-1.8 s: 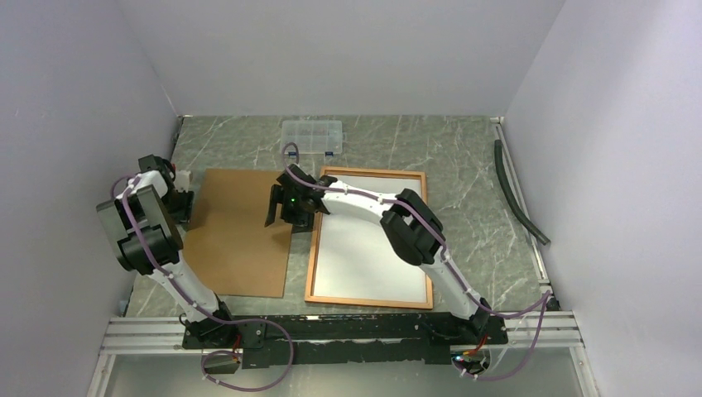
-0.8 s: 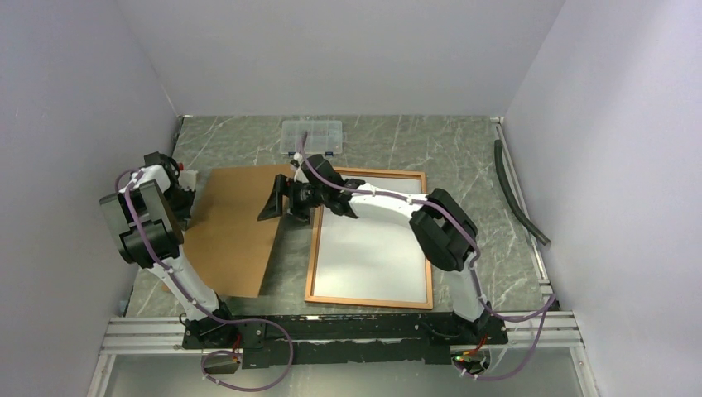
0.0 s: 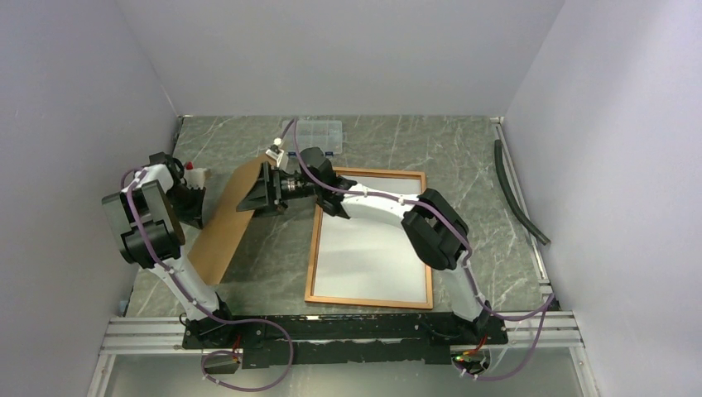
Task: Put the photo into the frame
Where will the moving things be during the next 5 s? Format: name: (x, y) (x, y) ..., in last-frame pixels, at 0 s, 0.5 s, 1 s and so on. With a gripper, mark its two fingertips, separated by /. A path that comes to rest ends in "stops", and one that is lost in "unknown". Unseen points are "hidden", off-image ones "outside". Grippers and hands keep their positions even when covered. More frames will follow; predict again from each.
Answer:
brown backing board: (228, 220) (239, 215) (243, 205) (259, 164) (255, 161) (244, 165) (239, 173) (267, 188) (264, 206) (241, 193) (265, 169)
robot's left gripper: (203, 227)/(203, 227) (206, 226)/(214, 226) (201, 174)/(225, 187) (215, 175)/(234, 212) (231, 190)/(243, 222) (237, 189)/(240, 197) (233, 184)/(233, 184) (240, 199)/(240, 199) (247, 219)/(247, 219) (236, 182)/(250, 218) (194, 111)/(226, 138)
robot's right gripper: (236, 209)/(247, 215) (249, 210)/(256, 212) (267, 202)/(268, 202) (289, 151)/(289, 151) (285, 159)/(286, 160) (275, 165)/(276, 166) (279, 149)/(296, 156) (321, 191)/(328, 155) (300, 222)/(297, 194) (292, 194)/(292, 194) (292, 153)/(292, 153)

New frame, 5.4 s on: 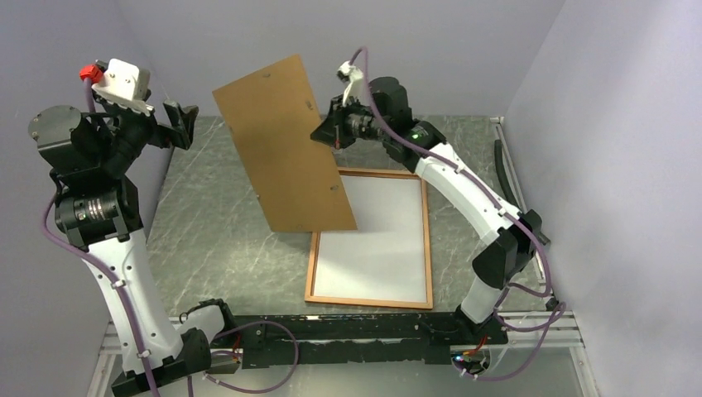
brown backing board: (287, 149) (334, 163) (351, 194) (352, 195) (374, 209) (380, 229) (380, 229) (375, 228) (370, 228) stops
robot's left gripper: (151, 90)/(196, 105) (175, 139)/(210, 144) (248, 189)/(272, 201) (262, 194)/(285, 211) (260, 198)/(283, 214) (266, 200)/(288, 215) (273, 203)/(294, 215) (280, 208)/(299, 219) (285, 213)/(299, 223) (293, 213)/(304, 221) (295, 214)/(304, 220)
robot's right gripper: (313, 135)/(313, 134) (378, 143)/(378, 143) (399, 176)/(399, 176) (401, 175)/(401, 175) (419, 189)/(419, 189) (422, 205)/(422, 205) (419, 202)/(419, 203) (413, 203)/(414, 204) (407, 202)/(408, 202) (404, 201)/(405, 201) (402, 204)/(413, 213)

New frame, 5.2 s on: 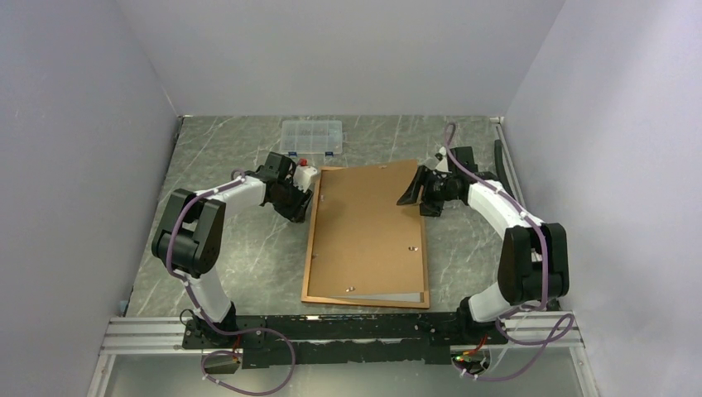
robot's left gripper: (295, 214)/(304, 220) (293, 218)/(302, 224) (283, 211)/(298, 220) (295, 225)/(303, 229) (301, 231)/(307, 233) (302, 233)/(306, 235) (302, 233)/(306, 235) (302, 233)/(305, 235) (296, 219)/(304, 222) (302, 206)/(309, 207) (306, 207)/(310, 207)
robot's right gripper: (398, 203)/(412, 212) (392, 209)/(421, 218) (383, 199)/(413, 206) (322, 239)/(337, 239) (311, 257)/(320, 255) (309, 264)/(317, 261) (304, 261)/(312, 259) (303, 259)/(310, 257) (304, 234)/(314, 232) (326, 201)/(339, 203) (318, 194)/(330, 196)

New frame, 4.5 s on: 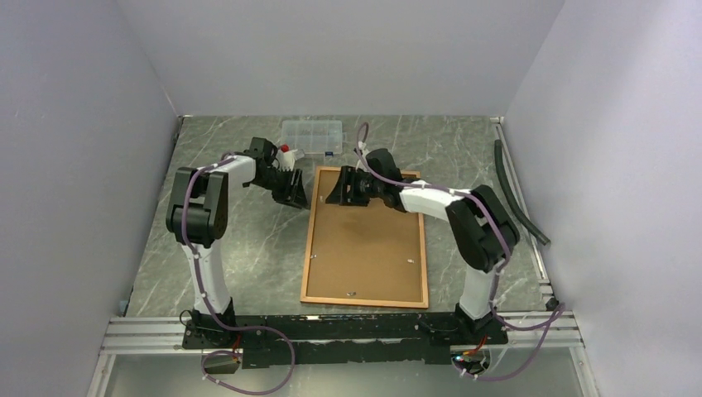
brown backing board: (365, 236) (365, 236) (365, 236) (365, 236) (365, 236) (365, 236) (365, 236) (362, 237) (342, 245) stops
wooden picture frame: (365, 236) (365, 236) (365, 236) (365, 236) (365, 236) (365, 236) (365, 236) (362, 237) (342, 245) stops
robot's left gripper: (302, 206)/(309, 207) (306, 207)/(310, 207) (307, 207)/(310, 207) (307, 207)/(310, 207) (307, 207)/(309, 207) (295, 209)/(302, 211) (287, 235)/(292, 242) (299, 250)/(301, 258) (299, 283)/(300, 292) (283, 194)/(291, 205) (262, 185)/(272, 189)
robot's right gripper: (326, 201)/(339, 203) (318, 194)/(330, 196) (315, 194)/(325, 196) (312, 196)/(320, 197) (310, 196)/(317, 197) (345, 161)/(364, 168) (407, 177)/(430, 193) (392, 178)/(413, 193) (332, 169)/(355, 177) (377, 172)/(403, 185) (401, 249)/(428, 264)

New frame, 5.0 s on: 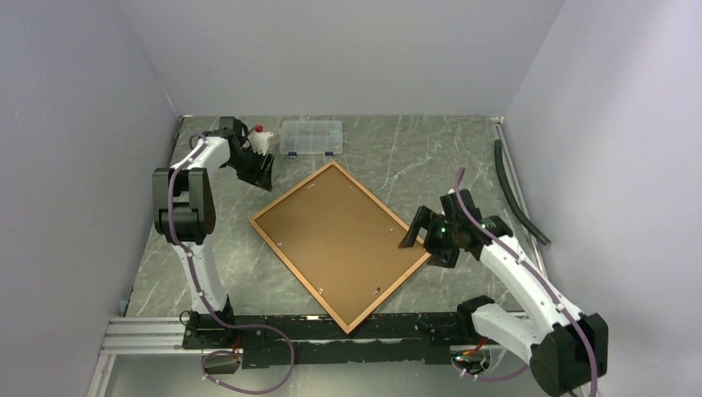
brown backing board: (342, 245) (345, 244) (345, 241) (339, 238) (339, 238) (338, 239) (337, 242) (349, 239) (355, 238) stops
wooden picture frame: (342, 245) (345, 244) (345, 241) (339, 238) (339, 238) (338, 239) (337, 242) (349, 239) (355, 238) stops
robot's left gripper: (261, 185)/(272, 189) (266, 201)/(274, 206) (268, 231)/(273, 239) (289, 248)/(290, 258) (247, 184)/(255, 191) (257, 180)/(266, 185) (262, 199)/(269, 205) (282, 221)/(287, 227) (268, 221)/(275, 229) (270, 253)/(274, 265) (269, 254)/(272, 265)
robot's right gripper: (401, 246)/(428, 261) (396, 259)/(420, 278) (406, 211)/(428, 229) (387, 173)/(408, 190) (374, 235)/(399, 245) (384, 292)/(410, 304) (395, 246)/(416, 265) (411, 195)/(427, 217) (401, 189)/(421, 205) (324, 258)/(345, 257) (302, 271)/(320, 266)

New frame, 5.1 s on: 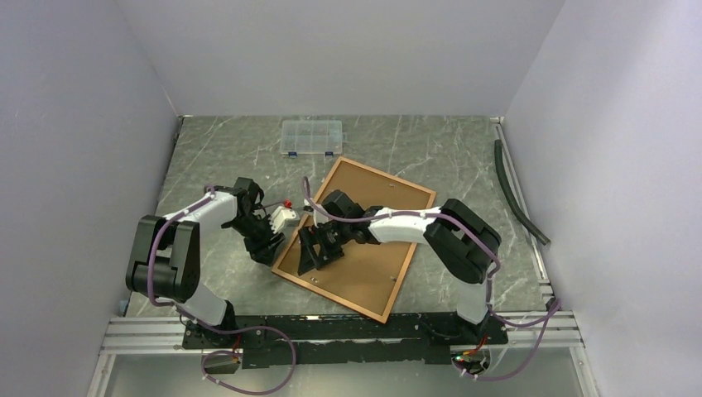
robot's left gripper: (269, 254)/(272, 264) (269, 254)/(272, 264) (268, 255)/(271, 264) (266, 256)/(269, 265) (266, 256)/(270, 264) (267, 256)/(270, 264) (269, 256)/(272, 264) (269, 256)/(272, 264) (266, 255)/(270, 263) (265, 265)/(268, 280) (268, 258)/(272, 272)
robot's right gripper: (299, 274)/(316, 268) (298, 282)/(313, 274) (299, 283)/(313, 276) (302, 289)/(316, 281) (300, 292)/(314, 285) (310, 275)/(324, 270) (303, 286)/(317, 280) (301, 289)/(314, 281) (302, 280)/(315, 271) (301, 285)/(312, 276) (300, 287)/(310, 278)

